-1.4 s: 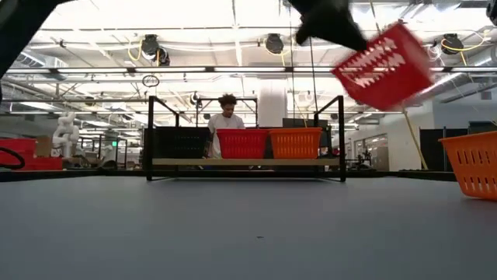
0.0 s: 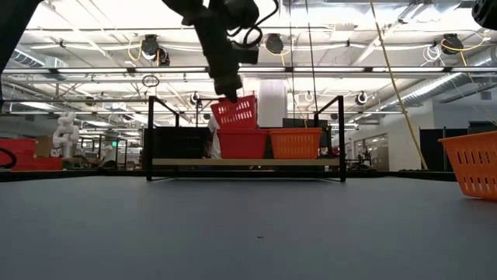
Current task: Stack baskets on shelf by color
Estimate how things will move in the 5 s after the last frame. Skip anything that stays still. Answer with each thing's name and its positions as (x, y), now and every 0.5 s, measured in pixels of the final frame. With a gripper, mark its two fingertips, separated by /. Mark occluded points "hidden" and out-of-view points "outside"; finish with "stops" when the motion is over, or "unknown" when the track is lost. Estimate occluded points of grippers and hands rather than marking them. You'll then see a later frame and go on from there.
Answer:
red plastic basket: (235, 114) (237, 114) (238, 114) (239, 114) (240, 125) (240, 136) (241, 142) stops
orange plastic basket: (481, 165) (481, 165) (481, 165) (481, 165) (481, 165) (481, 165) (481, 165) (480, 164) (443, 142) (355, 79) (296, 72)
left gripper: (234, 102)/(235, 100) (236, 103)/(237, 101) (237, 104)/(239, 102) (239, 105)/(241, 103) (302, 110)/(306, 101) (364, 115)/(371, 100) (422, 134)/(427, 109) (473, 175)/(469, 132) (446, 160)/(445, 147) (347, 85)/(348, 79) (292, 72)/(293, 69)

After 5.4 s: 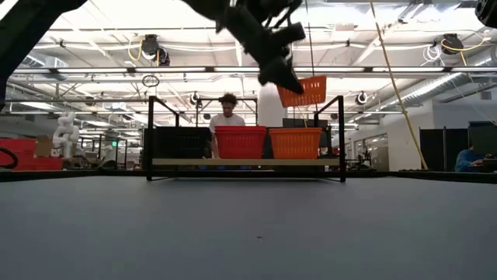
orange plastic basket: (302, 92) (295, 116) (295, 132) (295, 140) stops
left gripper: (301, 94)/(302, 91) (294, 117)/(295, 114) (293, 123)/(294, 119) (295, 115)/(297, 110) (294, 130)/(297, 125) (299, 133)/(301, 129) (281, 107)/(284, 103) (248, 64)/(250, 60) (189, 29)/(191, 24) (131, 28)/(131, 24) (124, 30)/(124, 26)

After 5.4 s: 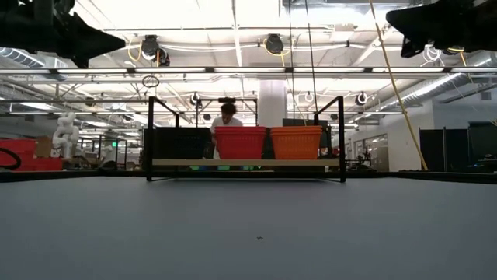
left gripper: (125, 45)/(124, 41) (126, 55)/(126, 51) (128, 65)/(127, 61) (130, 72)/(129, 68) stops
right gripper: (386, 19)/(387, 13) (384, 34)/(385, 29) (382, 49)/(383, 45) (381, 55)/(382, 51) stops

